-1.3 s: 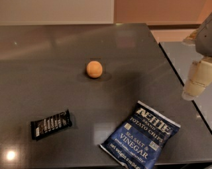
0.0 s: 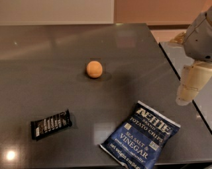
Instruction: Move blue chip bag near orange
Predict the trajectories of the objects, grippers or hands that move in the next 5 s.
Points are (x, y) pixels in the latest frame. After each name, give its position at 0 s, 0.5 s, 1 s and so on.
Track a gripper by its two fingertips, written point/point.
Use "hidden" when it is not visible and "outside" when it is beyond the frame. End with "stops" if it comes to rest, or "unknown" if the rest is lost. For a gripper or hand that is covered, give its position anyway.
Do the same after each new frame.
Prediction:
blue chip bag: (141, 137) (141, 137) (141, 137) (141, 137) (141, 137) (141, 136) (140, 133) (138, 126) (132, 110) (124, 93) (122, 82)
robot gripper: (169, 43)/(181, 104) (156, 63)/(182, 124) (144, 82)/(183, 145) (133, 97)/(183, 159) (127, 100)/(177, 157) (126, 103)/(169, 152) (130, 109)/(160, 143) (134, 111)/(151, 129) (132, 97)/(143, 109) (125, 81)/(135, 91) (123, 70)/(132, 79)

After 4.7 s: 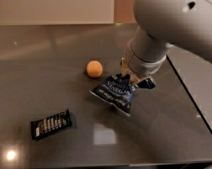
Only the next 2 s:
blue chip bag: (122, 87) (122, 79) (123, 77) (125, 78) (126, 79)
robot gripper: (123, 75)/(132, 84) (123, 68)/(132, 76) (121, 61)/(134, 76) (117, 55)/(137, 81) (114, 49)/(140, 85)

